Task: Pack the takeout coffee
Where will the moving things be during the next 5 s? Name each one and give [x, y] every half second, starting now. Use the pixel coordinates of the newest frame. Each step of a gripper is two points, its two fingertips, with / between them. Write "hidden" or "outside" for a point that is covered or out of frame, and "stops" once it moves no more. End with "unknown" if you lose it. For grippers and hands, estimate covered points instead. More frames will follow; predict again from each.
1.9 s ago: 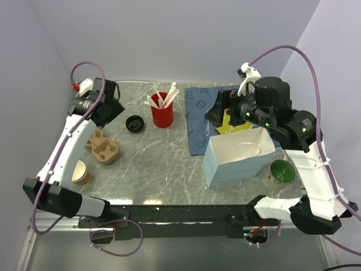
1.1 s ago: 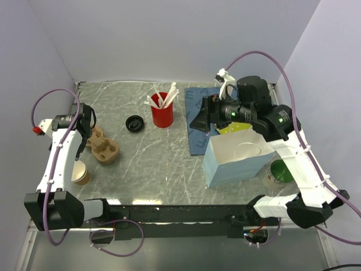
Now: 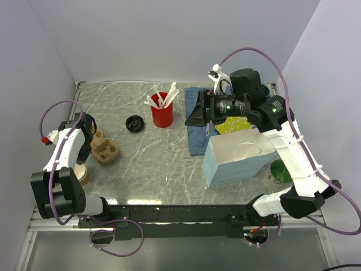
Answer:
outer brown paper cup: [81, 173] [82, 175] [81, 174] [80, 173] [80, 171] [82, 167] [82, 166] [82, 167] [81, 168] [81, 171] [78, 160]
inner brown paper cup: [80, 172] [81, 174] [80, 173] [79, 172] [79, 170] [80, 165] [81, 165] [81, 165] [80, 166] [80, 170] [77, 159]
robot's left gripper: [79, 164]/[80, 162] [78, 164]/[78, 164] [76, 160]/[76, 160] [76, 163]/[78, 160] [75, 161]/[75, 161] [73, 160]/[73, 160] [77, 160]/[81, 154] [81, 161]/[86, 155] [83, 162]/[86, 158] [83, 161]/[83, 161] [77, 150]/[77, 150]
robot's right gripper: [186, 122]/[198, 120] [186, 123]/[199, 121] [186, 124]/[198, 123] [186, 124]/[198, 123] [185, 124]/[198, 123] [184, 124]/[197, 123] [184, 124]/[197, 124] [180, 125]/[192, 125] [178, 126]/[191, 126] stops

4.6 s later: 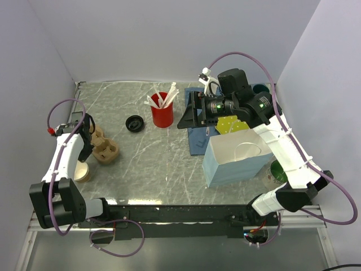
outer brown paper cup: [81, 172] [77, 157] [110, 142] [144, 151] [147, 150] [147, 151] [147, 152] [144, 158] [142, 161] stops
inner brown paper cup: [80, 171] [76, 157] [107, 142] [141, 151] [144, 150] [144, 150] [144, 151] [141, 157] [139, 160] stops
robot's left gripper: [82, 161]/[82, 161] [79, 145]/[79, 145] [111, 132]/[111, 132] [140, 142]/[140, 142] [142, 141]/[142, 141] [142, 142]/[142, 142] [142, 142]/[142, 142] [139, 147]/[139, 147] stops
robot's right gripper: [178, 126]/[191, 126] [175, 128]/[188, 127] [164, 125]/[176, 126] [154, 135]/[163, 137] [146, 149]/[153, 149] [147, 150]/[153, 151] [145, 149]/[151, 150] [148, 150]/[153, 151] [147, 152]/[153, 153] [144, 155]/[150, 156] [142, 157]/[148, 158]

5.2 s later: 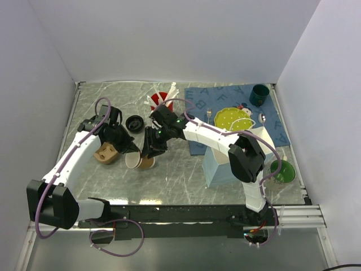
outer brown paper cup: [142, 160] [140, 156] [140, 159] [140, 162] [141, 163] [139, 161] [137, 159] [140, 159] [141, 159] [140, 160] [133, 161]
robot's left gripper: [138, 150]/[138, 150] [138, 152]/[138, 152] [137, 155]/[137, 155] [138, 156]/[138, 156] [138, 156]/[138, 156] [138, 156]/[138, 156] [137, 157]/[137, 157] [141, 157]/[141, 157] stops
robot's right gripper: [142, 157]/[148, 158] [145, 157]/[151, 157] [147, 156]/[152, 156] [141, 156]/[145, 156] [142, 158]/[146, 158] [143, 158]/[147, 158] [148, 159]/[152, 159] [150, 162]/[152, 162] [144, 159]/[147, 158] [146, 158]/[149, 158] [147, 159]/[149, 159]

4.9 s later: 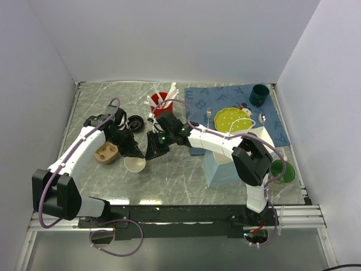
outer brown paper cup: [136, 159] [126, 165] [123, 163] [124, 163] [124, 162] [126, 159] [128, 156] [132, 154] [141, 160] [140, 161] [137, 164]
inner brown paper cup: [135, 161] [125, 168] [121, 164] [123, 165] [123, 164] [124, 161] [126, 157] [130, 155] [139, 160] [137, 161] [134, 164]
robot's left gripper: [143, 157]/[143, 157] [142, 157]/[142, 157] [121, 162]/[127, 156] [117, 168]/[121, 163] [118, 168]/[120, 165] [118, 166]/[119, 165] [117, 158]/[117, 158] [127, 154]/[127, 154] [135, 155]/[135, 155] stops
robot's right gripper: [146, 159]/[148, 159] [149, 160]/[151, 160] [153, 161]/[155, 161] [154, 162]/[156, 161] [154, 162]/[156, 162] [156, 161]/[158, 161] [156, 158]/[158, 158] [143, 145]/[146, 145] [138, 154]/[142, 154] stops

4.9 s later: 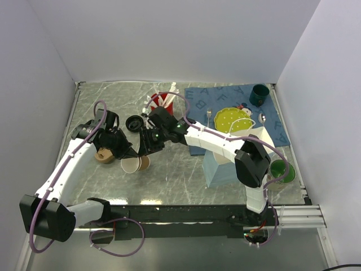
outer brown paper cup: [137, 164] [134, 165] [130, 169] [126, 171] [125, 172] [125, 172] [125, 172] [126, 171] [128, 167] [138, 161] [148, 155]
inner brown paper cup: [135, 164] [132, 165] [129, 168] [126, 170] [125, 171] [125, 171] [125, 171] [125, 170] [127, 166] [136, 160] [145, 155]
robot's left gripper: [138, 155]/[138, 155] [137, 155]/[137, 155] [136, 157]/[136, 157] [138, 147]/[138, 147] [132, 164]/[138, 161] [134, 166]/[139, 165] [132, 166]/[137, 165] [134, 165]/[136, 164] [135, 163]/[135, 163] [148, 152]/[148, 152] [151, 149]/[151, 149]
robot's right gripper: [139, 156]/[144, 155] [139, 156]/[144, 155] [139, 157]/[144, 156] [153, 168]/[158, 167] [154, 164]/[159, 163] [155, 162]/[160, 161] [155, 161]/[160, 160] [155, 159]/[159, 158] [154, 157]/[159, 156] [151, 142]/[155, 143] [151, 143]/[154, 144]

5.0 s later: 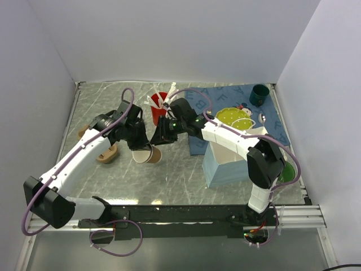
outer brown paper cup: [148, 154] [146, 153] [145, 151] [145, 149] [145, 147] [152, 146] stops
inner brown paper cup: [146, 154] [144, 153] [142, 151] [143, 149] [142, 148] [145, 147] [138, 139] [135, 165] [145, 169] [148, 165] [149, 163]
robot's left gripper: [151, 149]/[151, 149] [150, 148]/[150, 148] [148, 146]/[148, 146] [149, 143]/[149, 143] [150, 143]/[150, 143] [154, 146]/[154, 146] [145, 134]/[145, 134] [141, 162]/[141, 162] [153, 165]/[153, 165] [161, 132]/[169, 130] [157, 141]/[165, 141]
robot's right gripper: [151, 143]/[154, 144] [152, 146]/[156, 147] [153, 149]/[156, 149] [150, 149]/[153, 150] [152, 149]/[156, 150] [160, 147]/[163, 148] [165, 133]/[169, 133] [168, 126]/[173, 126] [178, 126]/[184, 126] [182, 122]/[187, 122] [185, 117]/[191, 116]

